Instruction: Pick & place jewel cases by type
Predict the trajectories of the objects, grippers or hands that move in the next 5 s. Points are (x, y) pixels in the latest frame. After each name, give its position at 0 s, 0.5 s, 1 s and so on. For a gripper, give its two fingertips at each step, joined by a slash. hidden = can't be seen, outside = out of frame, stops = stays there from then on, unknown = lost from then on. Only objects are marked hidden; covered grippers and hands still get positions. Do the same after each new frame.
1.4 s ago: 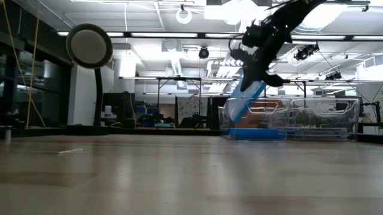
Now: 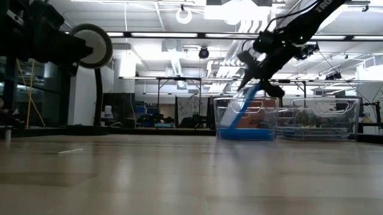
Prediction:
blue jewel case: (240, 109) (244, 119) (248, 128) stops
robot's left gripper: (93, 39)/(86, 31) (93, 37)/(86, 30) (95, 38)/(89, 31) (97, 39)/(91, 33) (99, 38)/(94, 32) (101, 40)/(97, 35) (103, 46)/(101, 41) (103, 46)/(102, 47) (104, 51)/(102, 52) (105, 64)/(102, 65) (105, 66)/(102, 68)
robot's right gripper: (237, 94)/(241, 98) (240, 66)/(244, 73) (265, 10)/(265, 11) (284, 0)/(284, 0) (264, 21)/(264, 21) (273, 18)/(273, 18) (283, 21)/(283, 21) (293, 35)/(293, 35) (301, 56)/(301, 56) (306, 59)/(306, 59) (306, 62)/(306, 62)

